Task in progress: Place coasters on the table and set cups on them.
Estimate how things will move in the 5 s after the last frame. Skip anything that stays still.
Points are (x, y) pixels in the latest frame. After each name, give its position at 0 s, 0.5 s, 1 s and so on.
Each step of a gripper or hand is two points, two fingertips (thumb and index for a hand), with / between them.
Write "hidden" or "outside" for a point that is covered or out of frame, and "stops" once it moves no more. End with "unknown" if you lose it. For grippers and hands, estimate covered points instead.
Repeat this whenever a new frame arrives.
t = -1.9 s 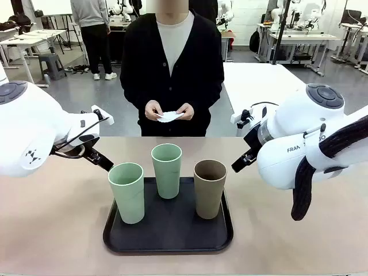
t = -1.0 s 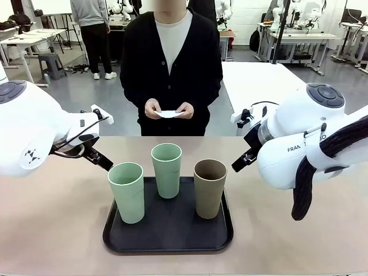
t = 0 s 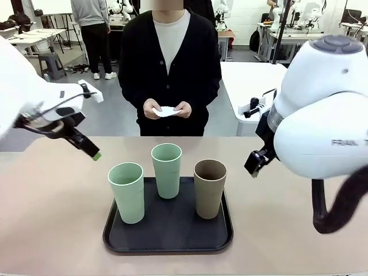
white paper coaster: (168, 112) (169, 112) (170, 112) (170, 112) (170, 112) (170, 113) (170, 114) (180, 116) (221, 128) (255, 150) (269, 160)
hand on the right: (174, 109)/(176, 114) (175, 110)/(177, 115) (176, 110)/(177, 115) (176, 110)/(177, 115) (176, 110)/(177, 115) (177, 111)/(177, 116) (177, 112)/(177, 117) (186, 115)/(186, 119) (227, 126)/(229, 130) (257, 149)/(266, 145) (262, 144)/(270, 144)
robot's left gripper: (99, 158)/(79, 144) (69, 161)/(49, 145) (62, 144)/(46, 142) (34, 121)/(30, 138) (43, 140)/(38, 158) (31, 148)/(32, 165) (8, 155)/(8, 172) stops
robot's right gripper: (276, 158)/(252, 172) (301, 170)/(273, 189) (316, 159)/(288, 161) (359, 143)/(351, 118) (359, 169)/(358, 143) (363, 178)/(360, 153) (361, 178)/(356, 154) stops

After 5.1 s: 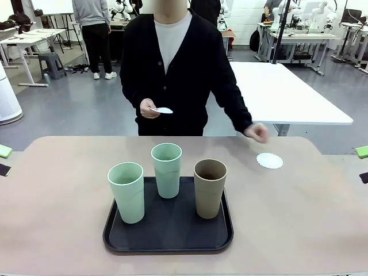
white paper coaster: (162, 110) (161, 114) (155, 116) (154, 116) (158, 115) (163, 115) (168, 115) stops
white paper coaster: (162, 110) (161, 114) (155, 116) (154, 116) (158, 115) (163, 115) (168, 115) stops
hand on the left: (156, 109)/(159, 113) (156, 113)/(157, 117) (151, 115)/(152, 119) (151, 116)/(152, 120) (155, 115)/(156, 120) (159, 115)/(160, 119) (164, 114)/(164, 119) stops
hand on the right: (259, 140)/(266, 141) (181, 118)/(181, 122) (160, 115)/(158, 119) (160, 115)/(158, 119) (164, 114)/(163, 118) (169, 113)/(170, 118) (174, 113)/(177, 117) stops
robot's right gripper: (362, 178)/(357, 154) (362, 178)/(357, 154) (340, 152)/(332, 145) (291, 148)/(288, 158) (284, 153)/(283, 164) (279, 148)/(286, 166) (269, 150)/(277, 169) (259, 167)/(268, 184) (258, 169)/(266, 185) (252, 165)/(261, 184) (239, 170)/(245, 190)

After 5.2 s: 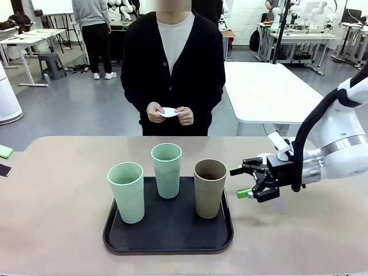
brown cup: (210, 189) (210, 189) (210, 189) (210, 189) (210, 189) (208, 189) (209, 183) (216, 163) (223, 128) (226, 124) (252, 108)
robot's right gripper: (231, 174)/(237, 194) (221, 179)/(229, 199) (216, 182)/(225, 203) (211, 184)/(220, 204) (206, 186)/(215, 207) (201, 190)/(208, 205) (200, 189)/(208, 206) (211, 165)/(217, 179) (218, 133)/(223, 145) (217, 133)/(222, 146) (244, 112)/(252, 122)

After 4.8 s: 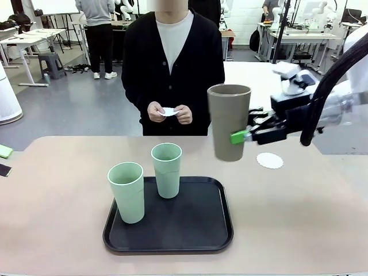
brown cup: (229, 122) (287, 86) (303, 72) (302, 77) (302, 98) (302, 111) (288, 126) (284, 133) (284, 134) (280, 135) (277, 138)
robot's right gripper: (223, 128)/(229, 140) (278, 93)/(284, 100) (296, 77)/(299, 84) (295, 79)/(298, 87) (294, 101)/(299, 112) (295, 114)/(298, 123) (283, 129)/(286, 137) (279, 135)/(282, 143) (279, 136)/(282, 145) (276, 137)/(280, 146) (273, 139)/(276, 148)

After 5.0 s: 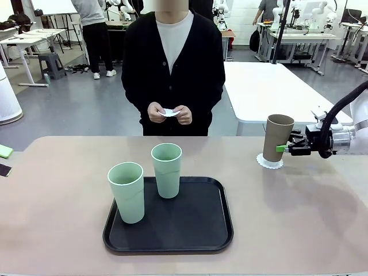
robot's right gripper: (273, 139)/(276, 148) (272, 141)/(275, 150) (271, 143)/(274, 152) (272, 142)/(276, 153) (273, 146)/(278, 157) (285, 142)/(290, 153) (310, 141)/(310, 151) (315, 133)/(303, 144) (333, 126)/(313, 138) stops

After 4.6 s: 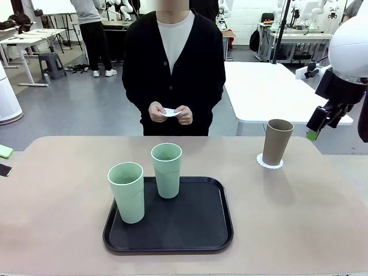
white paper coaster: (170, 113) (170, 113) (170, 113) (169, 113) (169, 113) (168, 113) (146, 118) (125, 125) (105, 139) (85, 153) (69, 164)
hand on the left: (166, 113)/(166, 118) (166, 113)/(166, 118) (165, 113)/(166, 118) (165, 113)/(166, 118) (163, 113)/(166, 120) (162, 113)/(167, 121) (139, 116)/(142, 124) (123, 119)/(124, 126) (130, 117)/(132, 125) (137, 116)/(140, 125) (143, 115)/(147, 125)
hand on the right: (174, 111)/(177, 116) (174, 111)/(177, 116) (174, 111)/(177, 116) (174, 111)/(176, 116) (175, 111)/(175, 117) (175, 112)/(174, 118) (174, 112)/(174, 117) (173, 112)/(174, 116) (171, 113)/(172, 117) (168, 113)/(171, 117) (166, 113)/(170, 118)
robot's right gripper: (331, 126)/(311, 138) (331, 126)/(311, 138) (332, 136)/(312, 140) outside/(363, 127) outside outside stops

